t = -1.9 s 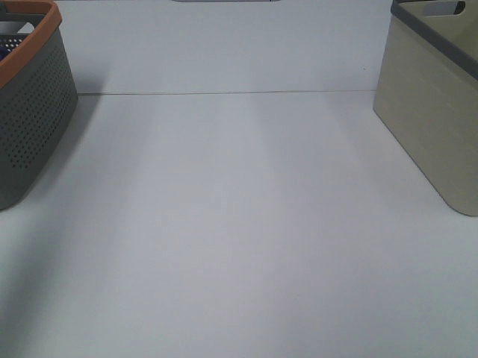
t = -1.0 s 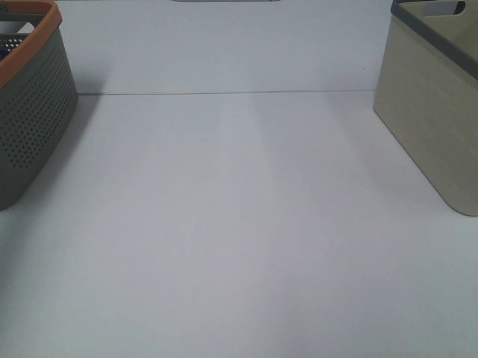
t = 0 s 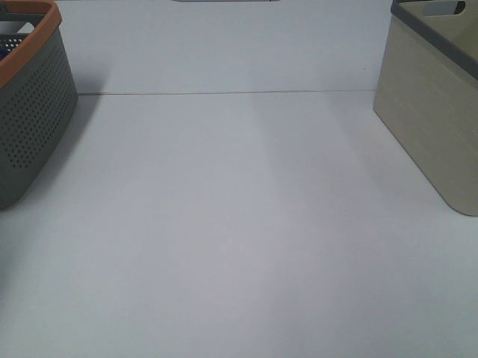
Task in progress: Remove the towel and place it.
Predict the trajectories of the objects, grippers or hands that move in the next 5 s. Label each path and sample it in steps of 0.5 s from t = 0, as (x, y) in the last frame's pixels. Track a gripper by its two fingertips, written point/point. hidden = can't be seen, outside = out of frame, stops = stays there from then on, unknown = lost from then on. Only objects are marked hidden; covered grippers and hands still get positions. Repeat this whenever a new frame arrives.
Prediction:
brown towel: hidden hidden hidden hidden hidden hidden hidden hidden hidden (1, 60) (9, 72)

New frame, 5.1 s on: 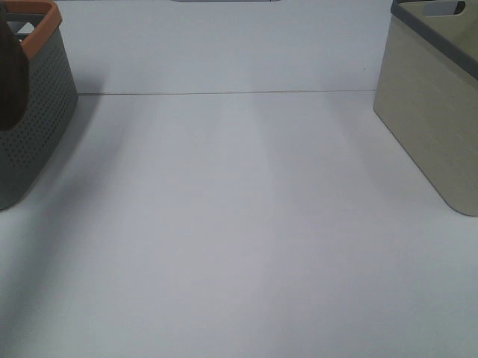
brown towel: (11, 76) (41, 78) (137, 81) (182, 95) (202, 95) (220, 99) (226, 101) (230, 98) (234, 97) (246, 91) (243, 91)
right gripper: outside outside (454, 164)/(456, 157) (383, 89)/(386, 80) (316, 54)/(317, 46) (226, 64)/(227, 57) (176, 79)/(177, 73) (161, 89)/(161, 83) (154, 86)/(154, 80) (184, 88)/(184, 82) (215, 110)/(215, 97)

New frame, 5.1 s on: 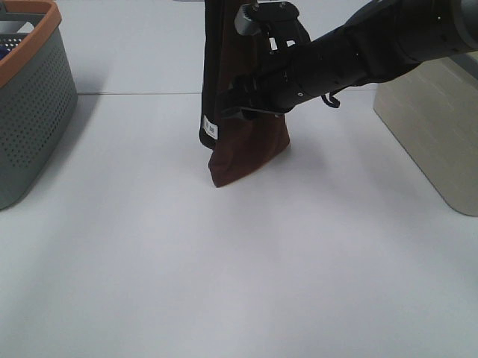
brown towel: (242, 91) (238, 94) (239, 95) (239, 95) (237, 94) (237, 93) (237, 93) (239, 92) (240, 91) (237, 92) (233, 94)
right gripper: (220, 113)/(220, 99) (193, 125)/(207, 98) (165, 122)/(183, 92) (183, 116)/(203, 89) (192, 105)/(224, 91) (194, 99)/(231, 93) (198, 101)/(231, 96) (202, 102)/(228, 98) (207, 104)/(225, 101) (210, 110)/(223, 107) (213, 116)/(222, 114)

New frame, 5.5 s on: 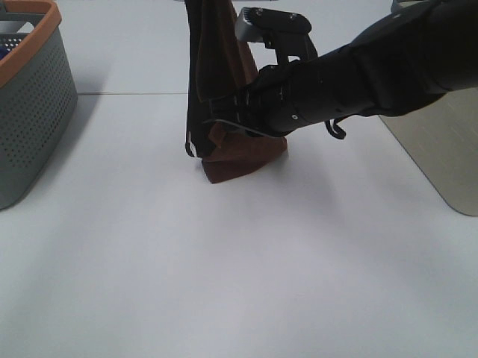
brown towel: (228, 97) (219, 119) (211, 142) (228, 113) (241, 85) (242, 65) (243, 57) (241, 53) (235, 46) (234, 51) (240, 99)
left gripper: outside outside outside outside outside outside outside outside outside (155, 28)/(160, 29) (150, 81)/(155, 82)
right gripper: (216, 124)/(220, 121) (248, 158)/(249, 152) (281, 192)/(277, 183) (329, 98)/(330, 92) (350, 27)/(354, 24) outside outside outside outside (329, 34)/(333, 34) (337, 88)/(342, 88)

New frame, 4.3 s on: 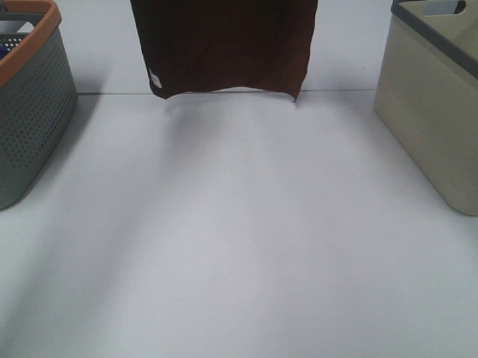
brown towel: (225, 44) (242, 63) (238, 139) (244, 159) (254, 184) stops
left gripper: outside (155, 35)/(159, 36) (144, 134)/(149, 135) (137, 195)/(143, 196) (135, 207)/(142, 207) (133, 194)/(159, 210) (111, 156)/(162, 177) (81, 81)/(143, 98) outside outside outside
right gripper: outside (330, 40)/(334, 41) (346, 142)/(351, 142) (362, 187)/(367, 187) (363, 223)/(379, 219) (344, 222)/(389, 210) (349, 164)/(404, 158) (380, 51)/(448, 49) outside outside outside

